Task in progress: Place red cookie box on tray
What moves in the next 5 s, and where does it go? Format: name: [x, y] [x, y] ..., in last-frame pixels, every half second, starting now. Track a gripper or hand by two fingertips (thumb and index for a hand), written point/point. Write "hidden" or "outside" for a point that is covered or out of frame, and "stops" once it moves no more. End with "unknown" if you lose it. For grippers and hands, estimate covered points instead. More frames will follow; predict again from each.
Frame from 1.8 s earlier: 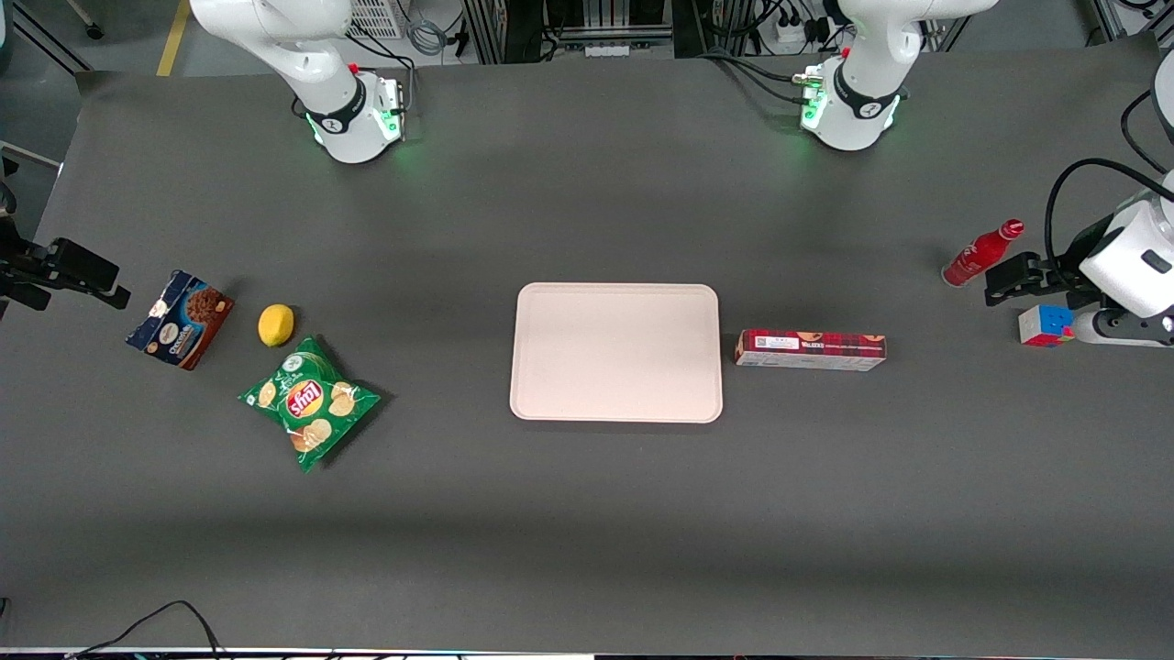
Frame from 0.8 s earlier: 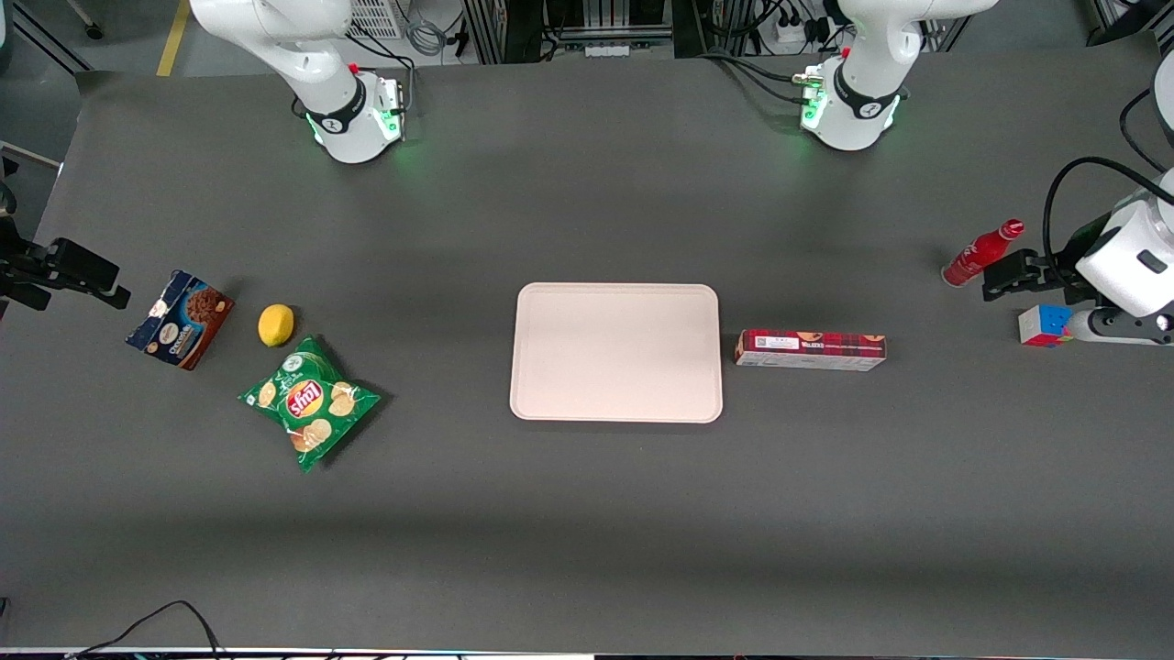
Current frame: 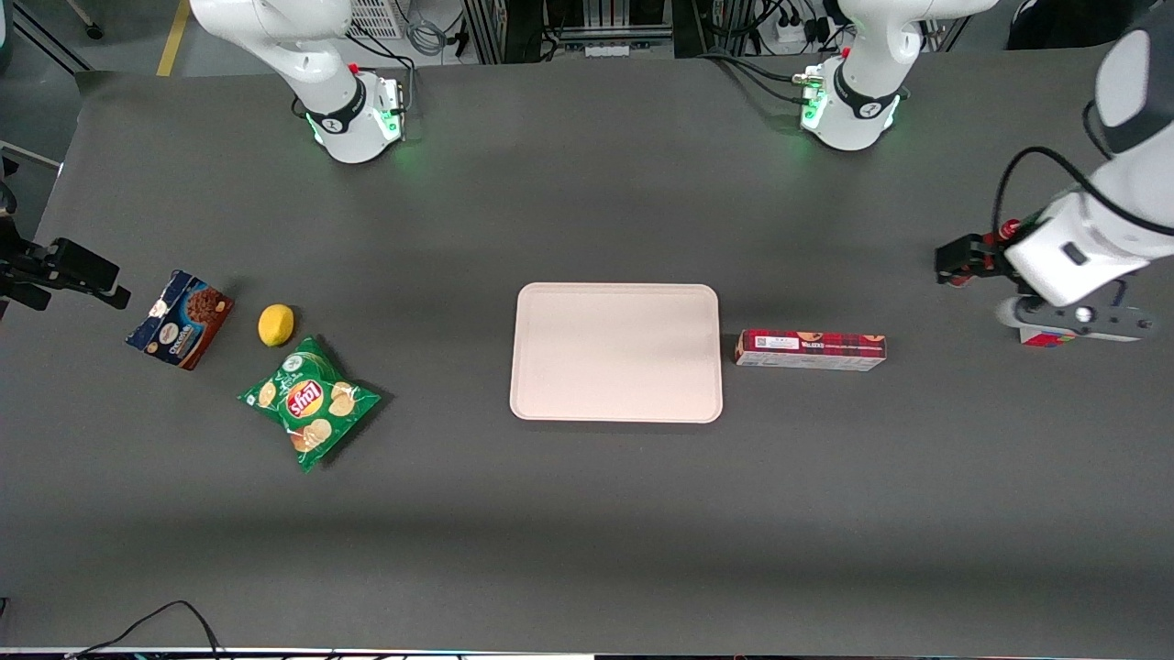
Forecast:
gripper: [939, 276]/[1012, 285] [874, 266]/[944, 280] [880, 257]/[934, 299] [879, 294]/[908, 350] [871, 303]/[882, 361] [851, 309]/[860, 362] [829, 317]/[838, 366] [812, 322]/[819, 369] [806, 326]/[811, 373] [808, 339]/[811, 367] [815, 349]/[818, 368]

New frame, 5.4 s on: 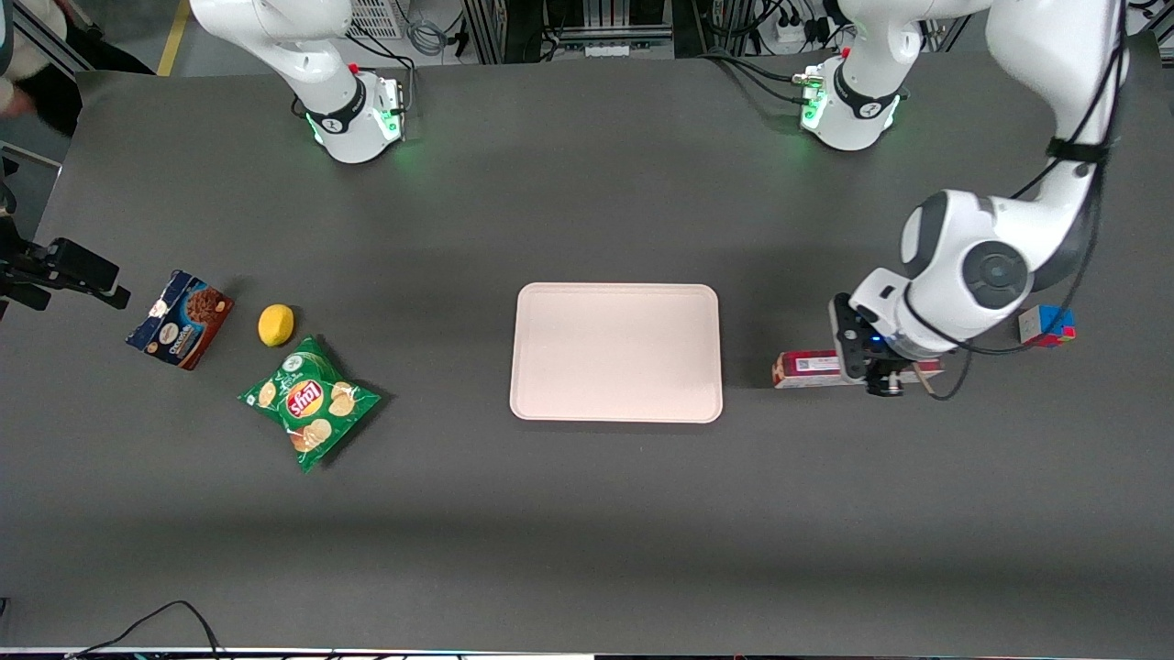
red cookie box: [857, 368] [910, 354] [930, 340] [882, 321] [814, 299] [743, 296] [705, 311] [694, 330] [688, 343] [686, 351] [685, 354]
person's hand: [31, 101]/[24, 114] [76, 54]/[69, 63] [192, 48]/[183, 56] [310, 39]/[302, 48] [420, 29]/[414, 40] [537, 37]/[529, 46] [692, 23]/[684, 32] outside outside outside outside
gripper: [857, 357]/[861, 378] [903, 346]/[910, 370] [922, 326]/[931, 352] [873, 311]/[890, 332] [805, 291]/[828, 304] [729, 286]/[755, 289] [686, 302]/[709, 302] [682, 321]/[703, 320] [673, 336]/[693, 336] [674, 346]/[695, 345] [671, 350]/[691, 349]

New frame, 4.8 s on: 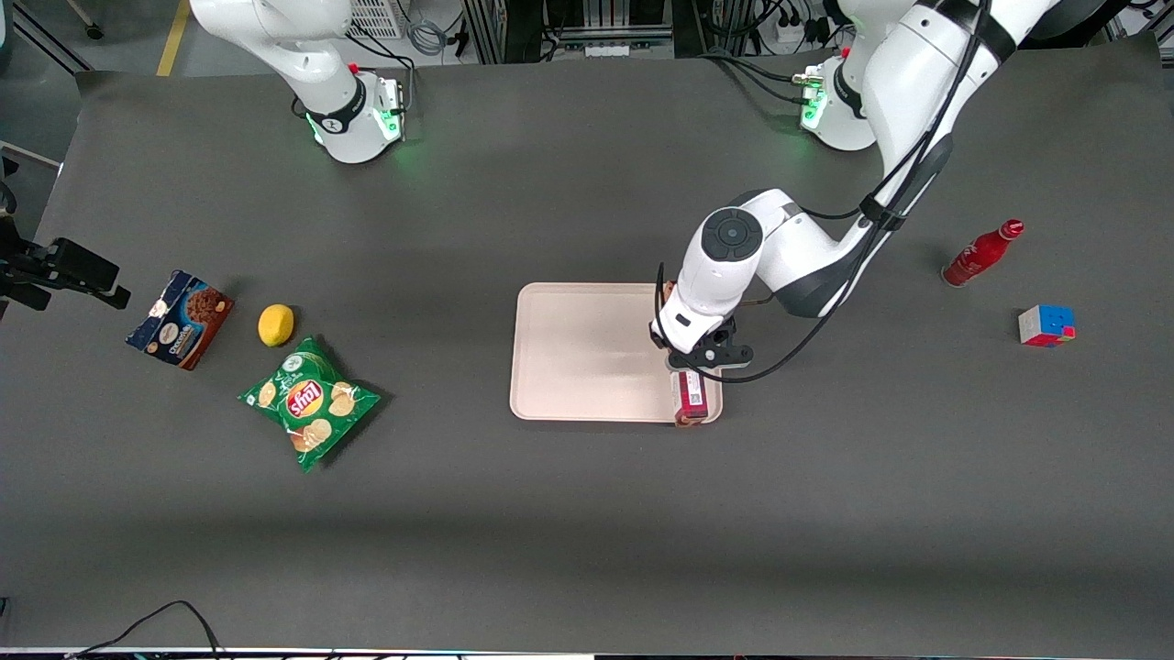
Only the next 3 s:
gripper: [672, 350]/[691, 348] [670, 350]/[690, 349] [670, 350]/[690, 349] [657, 348]/[705, 347] [656, 350]/[705, 349] [676, 344]/[731, 347] [783, 260]/[856, 270]

